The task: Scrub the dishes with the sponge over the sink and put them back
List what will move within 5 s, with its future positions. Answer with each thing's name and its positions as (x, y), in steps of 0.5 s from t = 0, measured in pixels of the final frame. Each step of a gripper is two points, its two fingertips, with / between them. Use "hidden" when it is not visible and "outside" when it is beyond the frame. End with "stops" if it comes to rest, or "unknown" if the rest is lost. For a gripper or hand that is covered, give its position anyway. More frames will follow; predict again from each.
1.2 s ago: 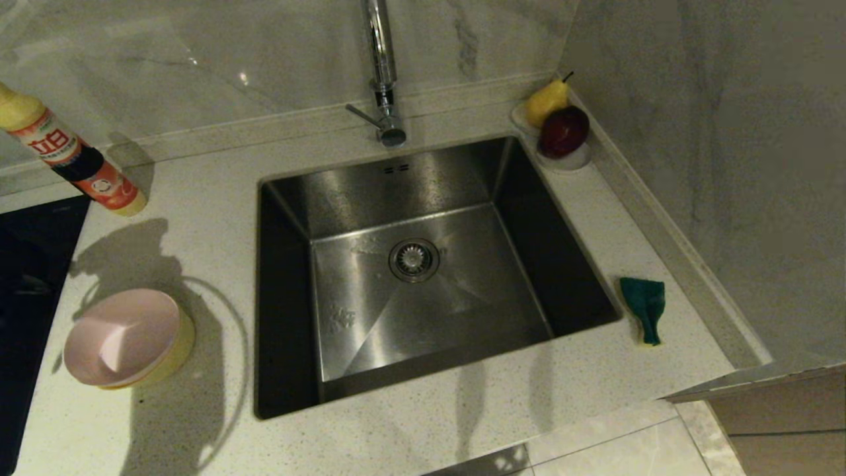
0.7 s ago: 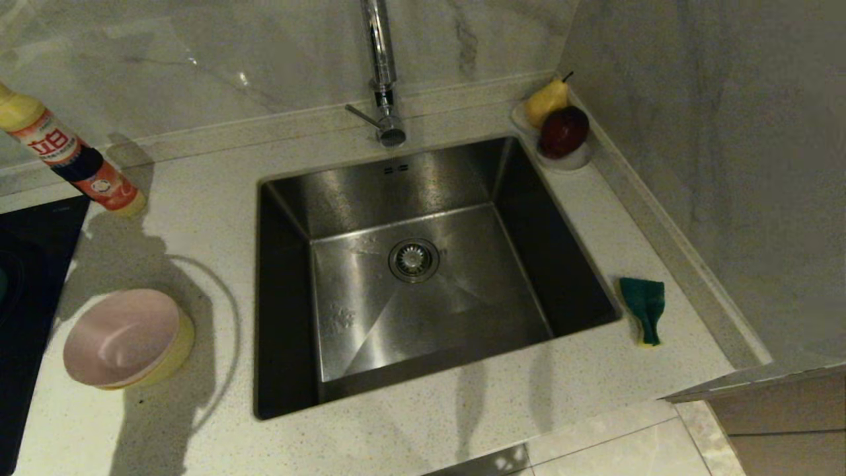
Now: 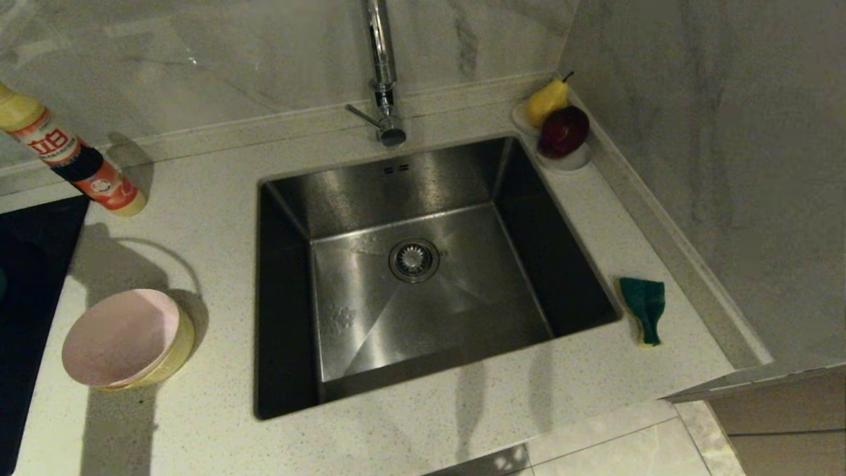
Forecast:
robot's left gripper: outside outside outside outside outside outside outside outside (24, 304)/(26, 303) (54, 338)/(56, 337) (64, 341)/(67, 340)

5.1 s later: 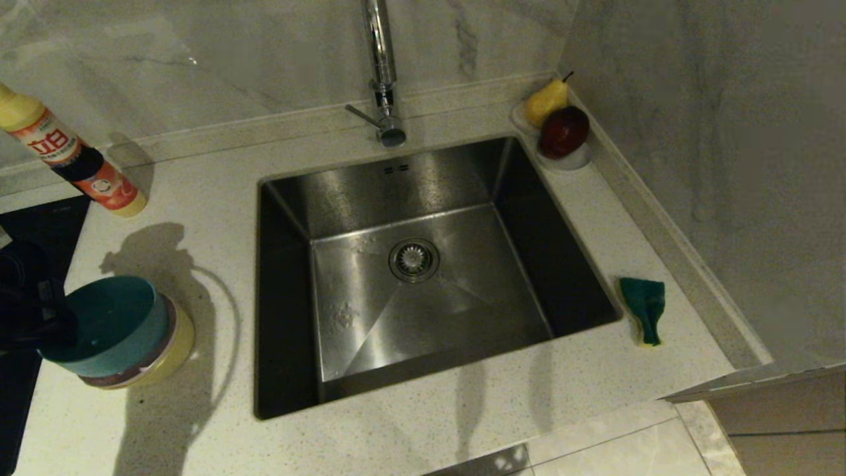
teal bowl: (103, 327) (101, 333) (106, 336) (114, 336) stops
robot's left gripper: (64, 342)/(67, 341) (61, 350)/(63, 349) (64, 351)/(67, 350) (48, 355)/(87, 338) (3, 311)/(78, 275) (57, 184)/(60, 183) (124, 182)/(125, 182) (100, 205)/(101, 205) outside outside outside

